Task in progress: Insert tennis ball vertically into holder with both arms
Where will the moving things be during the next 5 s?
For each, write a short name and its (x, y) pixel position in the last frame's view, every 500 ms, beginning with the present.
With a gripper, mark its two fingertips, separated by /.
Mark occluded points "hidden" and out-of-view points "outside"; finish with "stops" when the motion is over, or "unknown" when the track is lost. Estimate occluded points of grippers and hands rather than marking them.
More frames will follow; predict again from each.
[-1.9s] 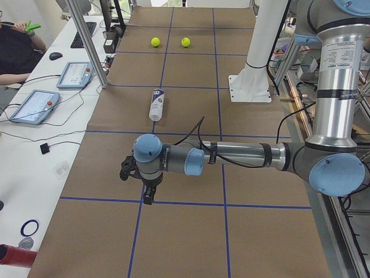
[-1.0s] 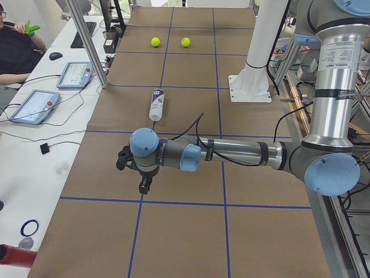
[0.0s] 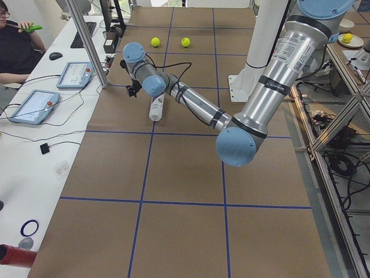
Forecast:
white tennis ball can: (157, 105) (157, 105) (157, 105) (157, 105) (157, 105) (157, 105) (157, 104) (156, 104) (156, 103) (155, 91) (156, 79)
robot's left gripper: (136, 97)/(151, 89) (143, 79)/(159, 78) (152, 80)/(166, 82) (154, 85)/(167, 88) (152, 89)/(165, 92) (152, 90)/(165, 93) (153, 92)/(166, 95) (153, 92)/(165, 95) (153, 93)/(164, 95) (151, 79)/(162, 81) (151, 53)/(162, 52)

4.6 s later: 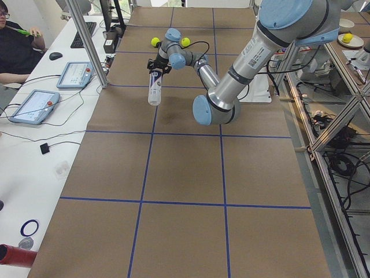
white tennis ball can: (155, 87) (156, 78) (157, 68) (158, 60) (159, 67) (159, 73) (161, 77) (163, 78) stops
robot's left gripper: (151, 74)/(161, 77) (151, 49)/(161, 48) (149, 44)/(159, 39) (147, 46)/(157, 40) (147, 57)/(156, 51) (151, 66)/(159, 59) (153, 67)/(161, 61) (155, 68)/(163, 62) (156, 69)/(166, 61) (156, 65)/(166, 58) (157, 58)/(167, 50)

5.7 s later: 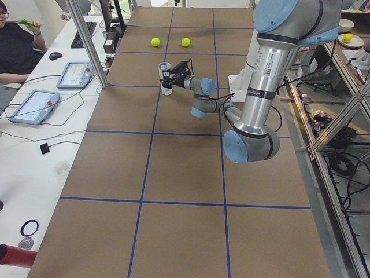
yellow tennis ball: (186, 42) (186, 42) (186, 42) (186, 42) (186, 42) (186, 42) (184, 41) (178, 38) (171, 36) (169, 36) (168, 38)
robot's left gripper: (161, 81)/(171, 72) (165, 95)/(174, 86) (166, 98)/(175, 90) (166, 98)/(175, 90) (166, 98)/(175, 90) (166, 98)/(175, 90) (166, 99)/(175, 90) (166, 97)/(175, 89) (165, 92)/(174, 84) (167, 90)/(175, 82) (166, 89)/(174, 81)
robot's right gripper: (177, 8)/(179, 5) (175, 20)/(177, 16) (179, 35)/(180, 30) (182, 41)/(182, 35) (184, 43)/(183, 37) (185, 46)/(185, 41) (184, 44)/(183, 40) (175, 37)/(175, 34) (169, 36)/(170, 34) (165, 35)/(167, 34) (164, 37)/(166, 35)

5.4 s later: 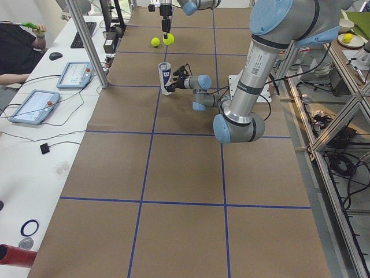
yellow tennis ball: (168, 39) (168, 41) (167, 43) (167, 45) (165, 47) (164, 50) (163, 54) (162, 58) (162, 62) stops
robot's left gripper: (165, 87)/(173, 80) (164, 87)/(172, 80) (163, 87)/(170, 80) (162, 87)/(169, 79) (161, 87)/(168, 80) (161, 85)/(167, 80) stops
robot's right gripper: (166, 40)/(168, 39) (167, 43)/(169, 42) (166, 44)/(168, 43) (163, 47)/(166, 46) (163, 48)/(165, 47) (161, 49)/(164, 48) (159, 54)/(162, 53) (159, 60)/(161, 57) (158, 59)/(162, 56) (155, 56)/(159, 52) (152, 53)/(156, 50)

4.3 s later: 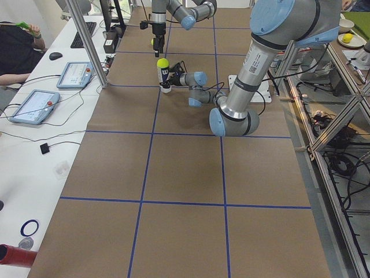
robot's right gripper: (157, 58)/(161, 54) (153, 53)/(156, 50) (155, 54)/(156, 53) (162, 59)/(162, 59) (162, 63)/(162, 63) (155, 54)/(155, 54) (144, 32)/(144, 32) (152, 31)/(151, 31) (156, 34)/(154, 30) (158, 40)/(155, 34) (157, 43)/(155, 37)

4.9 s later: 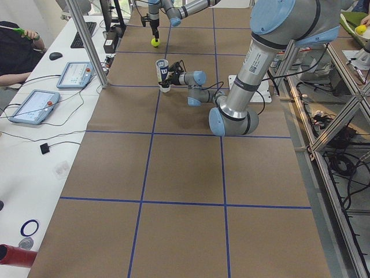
yellow tennis ball: (156, 42) (156, 42) (154, 41) (148, 36) (148, 38) (152, 44) (159, 53) (163, 61) (163, 66) (164, 69) hidden
robot's right gripper: (157, 43)/(155, 36) (158, 45)/(155, 38) (158, 45)/(156, 39) (151, 38)/(150, 34) (146, 36)/(147, 34) (153, 43)/(155, 42) (162, 57)/(165, 55) (162, 60)/(164, 58) stops

